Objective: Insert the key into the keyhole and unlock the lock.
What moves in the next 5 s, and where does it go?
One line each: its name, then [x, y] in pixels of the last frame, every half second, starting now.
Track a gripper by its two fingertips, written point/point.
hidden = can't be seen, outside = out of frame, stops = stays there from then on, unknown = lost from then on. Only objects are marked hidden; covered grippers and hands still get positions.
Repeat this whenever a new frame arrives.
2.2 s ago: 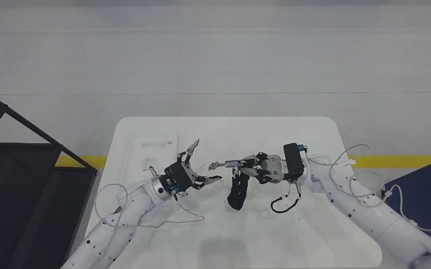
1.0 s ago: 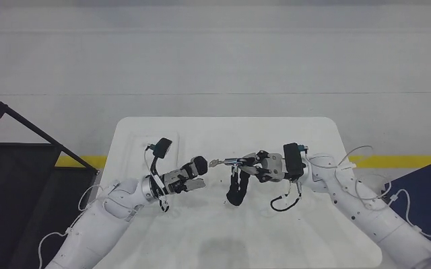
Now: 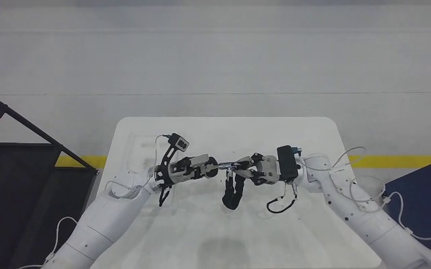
black fabric-covered chain lock: [233, 185] [234, 184] [235, 184] [236, 184] [238, 184] [240, 181] [242, 177] [244, 174] [241, 172] stops
silver key: [211, 167] [213, 166] [214, 166] [215, 167] [216, 171] [219, 164] [222, 158] [225, 151] [223, 150] stops
robot's left gripper: [218, 166]/[207, 156] [217, 167]/[210, 161] [216, 168]/[215, 167] [218, 169]/[217, 169] [219, 174]/[219, 174] [220, 174]/[220, 174] [220, 167]/[217, 191] [216, 168]/[214, 196] [220, 164]/[227, 206] [233, 160]/[242, 205] [240, 167]/[247, 197]
robot's right gripper: [232, 167]/[232, 166] [234, 166]/[234, 165] [234, 165]/[234, 164] [235, 166]/[235, 165] [237, 166]/[237, 165] [236, 167]/[236, 166] [237, 168]/[237, 167] [245, 155]/[245, 154] [243, 151]/[243, 150] stops

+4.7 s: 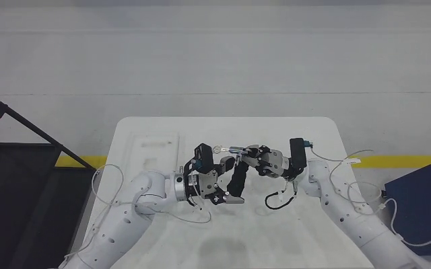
black fabric-covered chain lock: [238, 172] [240, 174] [239, 176] [237, 173] [235, 173] [242, 174] [243, 176] [241, 180] stops
silver key: [220, 149] [222, 148] [223, 147] [233, 139] [247, 141] [257, 139] [253, 144] [251, 147] [250, 146] stops
robot's left gripper: [234, 160]/[244, 204] [244, 177]/[245, 186] [244, 180]/[244, 181] [235, 174]/[235, 175] [210, 167]/[210, 167] [224, 173]/[225, 173] [233, 174]/[233, 174] [226, 175]/[226, 175] [219, 170]/[225, 176] [219, 136]/[237, 162] [187, 128]/[200, 153]
robot's right gripper: [240, 153]/[240, 152] [242, 152]/[242, 151] [243, 153]/[243, 152] [250, 146]/[250, 145] [265, 146]/[265, 145] [270, 145]/[271, 144] [264, 147]/[264, 146] [260, 152]/[261, 152] [260, 154]/[260, 154] [259, 156]/[260, 156] [256, 164]/[270, 154]

